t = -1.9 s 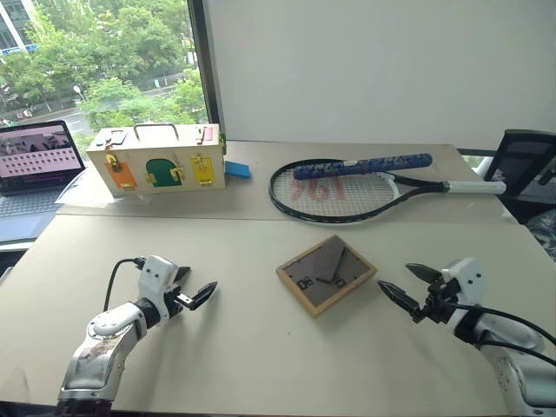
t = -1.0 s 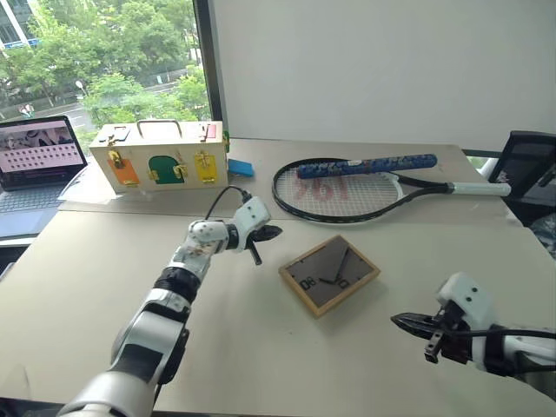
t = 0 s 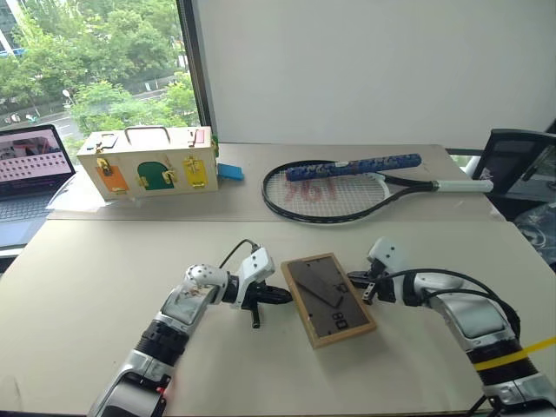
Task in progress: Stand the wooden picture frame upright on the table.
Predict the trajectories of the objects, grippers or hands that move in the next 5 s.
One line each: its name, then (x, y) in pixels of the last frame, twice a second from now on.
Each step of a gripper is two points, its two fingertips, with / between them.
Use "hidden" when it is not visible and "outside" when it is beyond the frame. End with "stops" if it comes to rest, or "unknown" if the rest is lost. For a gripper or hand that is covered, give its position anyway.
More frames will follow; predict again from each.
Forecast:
wooden picture frame: (328, 299) (329, 302) (320, 305) (314, 303) (314, 303) (315, 303) (312, 302) (315, 294) (321, 280) (323, 274) (325, 271)
left gripper: (294, 297)/(291, 299) (278, 280)/(275, 281) (281, 272)/(279, 274) (265, 266)/(262, 268) (278, 276)/(269, 282) (291, 286)/(275, 296) (297, 302)/(285, 308) (298, 300)/(293, 304) (301, 285)/(296, 289) (303, 280)/(298, 283) (305, 276)/(300, 280)
right gripper: (347, 276)/(348, 275) (356, 297)/(358, 295) (350, 305)/(352, 303) (345, 308)/(347, 306) (346, 312)/(349, 309) (348, 316)/(350, 313) (345, 315)/(347, 312) (348, 308)/(350, 305) (356, 293)/(359, 290) (337, 267)/(342, 257) (318, 249)/(327, 234)

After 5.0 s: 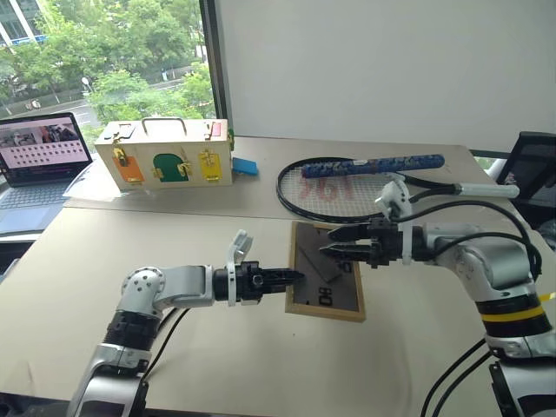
wooden picture frame: (325, 271) (324, 267) (318, 265) (310, 264) (310, 261) (316, 262) (318, 259) (317, 222) (307, 222) (302, 230) (299, 237)
left gripper: (305, 276)/(300, 280) (304, 274)/(299, 278) (297, 273)/(292, 276) (288, 269)/(283, 272) (288, 265)/(283, 269) (293, 266)/(288, 270) (295, 264)/(289, 268) (263, 252)/(259, 254) (252, 258)/(248, 258) (243, 262)/(234, 256) (234, 266)/(218, 250)
right gripper: (318, 249)/(327, 234) (317, 255)/(324, 236) (341, 247)/(353, 224) (364, 241)/(372, 213) (349, 235)/(354, 213) (335, 240)/(334, 228) (333, 237)/(332, 229) (330, 216)/(331, 207) (307, 248)/(311, 242) (298, 261)/(303, 256) (294, 266)/(299, 261)

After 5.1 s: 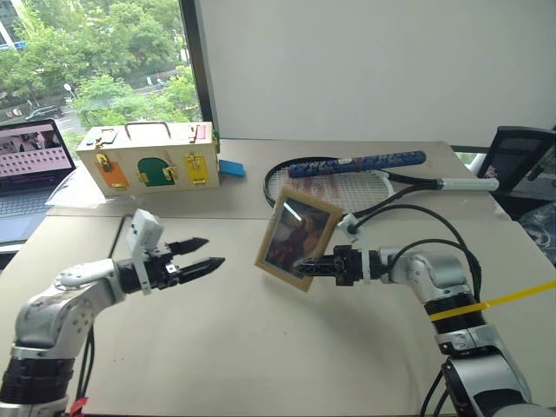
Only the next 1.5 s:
left gripper: (225, 259)/(209, 240) (216, 266)/(200, 240) (214, 258)/(197, 233) (207, 260)/(189, 238)
right gripper: (294, 268)/(299, 262) (287, 278)/(293, 269) (299, 291)/(310, 270) (355, 292)/(368, 268)

